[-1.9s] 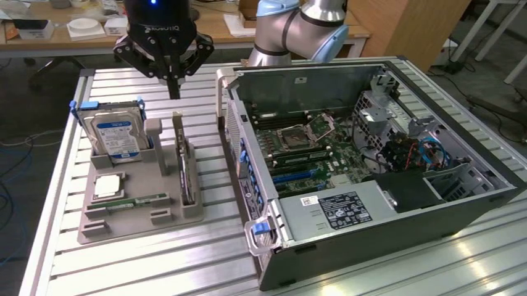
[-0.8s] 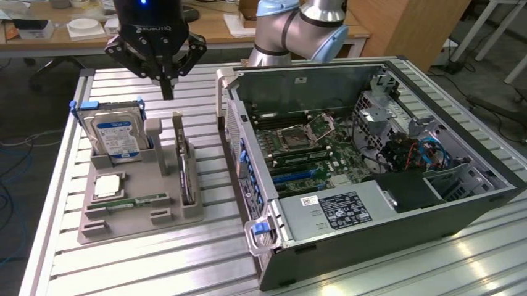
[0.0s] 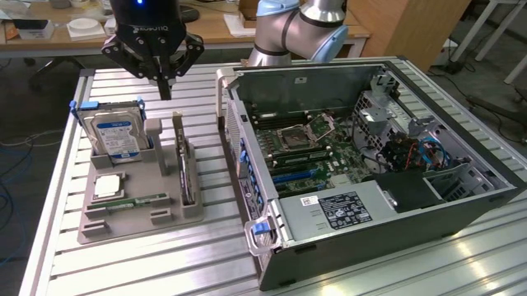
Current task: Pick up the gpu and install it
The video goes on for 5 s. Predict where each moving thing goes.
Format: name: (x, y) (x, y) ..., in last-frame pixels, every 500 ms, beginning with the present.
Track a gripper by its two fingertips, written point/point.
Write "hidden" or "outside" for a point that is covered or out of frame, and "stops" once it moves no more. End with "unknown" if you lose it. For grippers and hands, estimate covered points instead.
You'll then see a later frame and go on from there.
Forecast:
black two-finger robot gripper: (164, 99)/(168, 99) (164, 99)/(168, 99) (164, 99)/(168, 99) (164, 99)/(168, 99) (158, 100)/(174, 99) (151, 100)/(180, 98) (147, 101)/(183, 97) stops

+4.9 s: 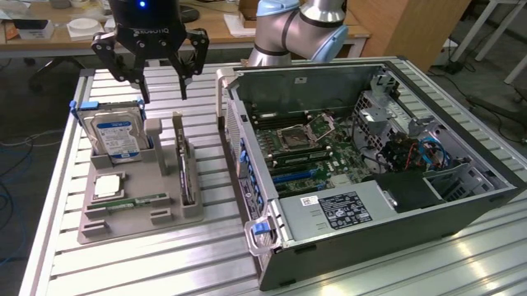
black two-finger robot gripper: (147, 103)/(184, 99) (148, 105)/(184, 101) (148, 106)/(184, 102) (148, 108)/(184, 103) (148, 109)/(184, 104) (149, 110)/(184, 105) (149, 111)/(184, 106) stops

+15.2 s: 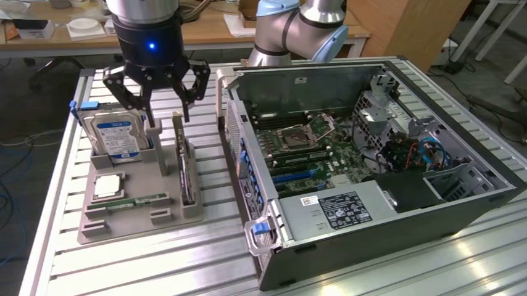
black two-finger robot gripper: (153, 127)/(186, 122) (153, 128)/(186, 122) (153, 128)/(186, 123) (153, 128)/(186, 123) (153, 129)/(187, 124) (153, 129)/(187, 125) (153, 130)/(187, 125) (154, 131)/(187, 126) (155, 133)/(187, 128) (156, 137)/(188, 132) (156, 139)/(189, 134)

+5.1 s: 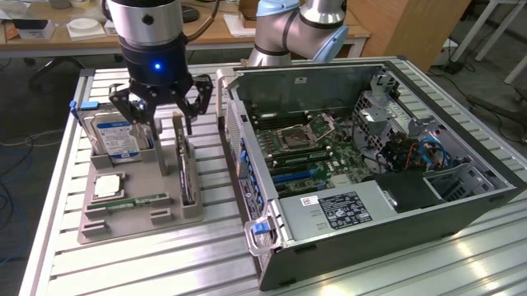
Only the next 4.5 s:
black two-finger robot gripper: (156, 140)/(189, 134) (156, 142)/(189, 136) (157, 143)/(190, 137) (158, 144)/(190, 139) (159, 146)/(191, 140) (160, 148)/(192, 142) (160, 150)/(192, 144) (161, 153)/(193, 147) (162, 157)/(194, 151) (163, 162)/(194, 157)

